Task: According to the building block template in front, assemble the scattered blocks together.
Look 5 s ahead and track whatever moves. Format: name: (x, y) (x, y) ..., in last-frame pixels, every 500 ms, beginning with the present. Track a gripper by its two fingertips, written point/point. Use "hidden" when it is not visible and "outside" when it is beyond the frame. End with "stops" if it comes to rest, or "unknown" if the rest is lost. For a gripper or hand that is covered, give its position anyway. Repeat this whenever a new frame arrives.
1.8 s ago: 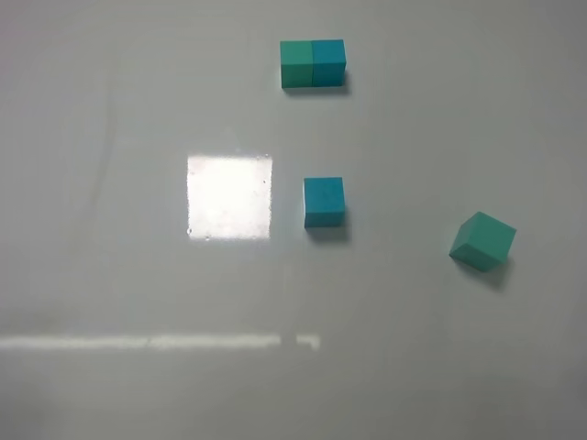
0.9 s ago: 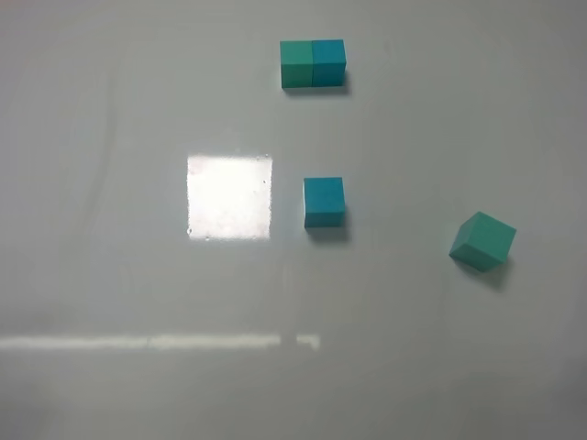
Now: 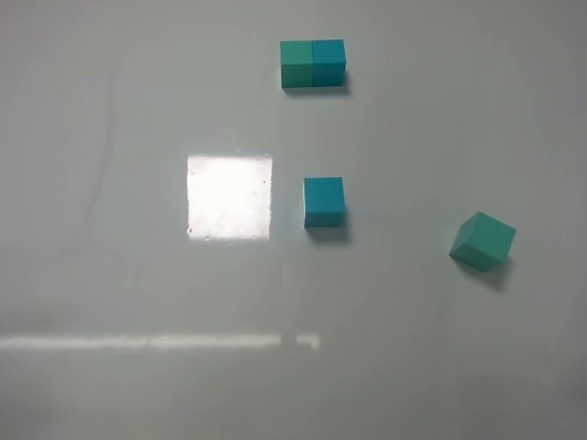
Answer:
black robot gripper: outside outside outside outside outside (229, 124)/(231, 113) (306, 170)/(307, 157) (388, 209)/(389, 195) (471, 246)/(471, 229) (493, 270)/(489, 216) (488, 273)/(489, 209)

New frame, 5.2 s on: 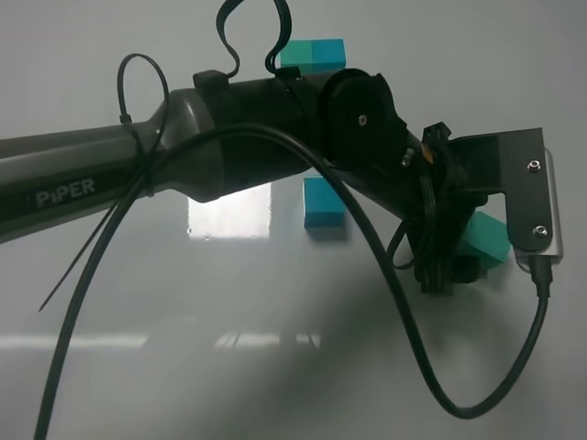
green cube: (483, 240) (485, 241) (486, 241) (484, 201) (445, 152) (371, 128) (296, 132) (231, 180) (264, 208) (272, 217) (266, 209)
black robot gripper: (482, 272)/(487, 207) (480, 265)/(485, 217) (479, 260)/(483, 225) (474, 223)/(479, 183) (433, 175)/(439, 130) (359, 153)/(364, 103) (284, 158)/(286, 106) (223, 205)/(221, 160) (257, 230)/(253, 189) (266, 237)/(262, 198) (260, 230)/(256, 191)

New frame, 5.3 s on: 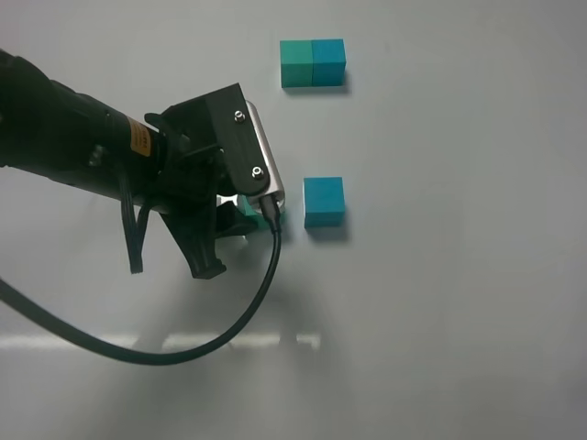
green cube: (261, 204) (272, 204) (284, 204) (291, 205) (294, 207) (295, 208) (295, 209) (297, 209) (302, 192) (314, 190) (327, 206)
blue cube: (324, 202) (325, 202) (325, 202) (330, 202) (332, 201) (332, 201) (332, 201) (333, 201) (338, 182) (351, 180) (363, 197)
black robot gripper: (257, 225)/(252, 187) (268, 224)/(263, 187) (279, 223)/(274, 186) (284, 227)/(278, 187) (295, 250)/(280, 178) (310, 252)/(290, 173) (326, 245)/(304, 171) (326, 232)/(311, 183) (330, 210)/(317, 169) (343, 209)/(329, 168) (356, 225)/(343, 184)

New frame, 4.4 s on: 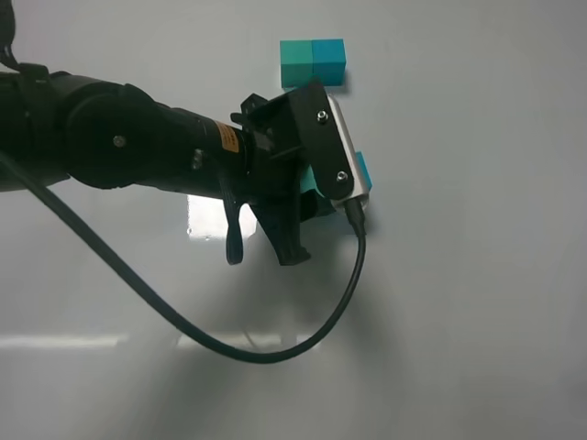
green cube: (313, 188) (327, 206) (333, 207) stops
blue cube: (349, 178) (363, 197) (368, 198) (371, 198) hidden hidden (370, 198) stops
black robot gripper: (341, 207)/(327, 166) (355, 225)/(342, 184) (361, 225)/(348, 185) (366, 230)/(350, 181) (369, 243)/(348, 172) (344, 195)/(312, 122) (313, 135)/(270, 63) (226, 103)/(171, 37) outside outside outside

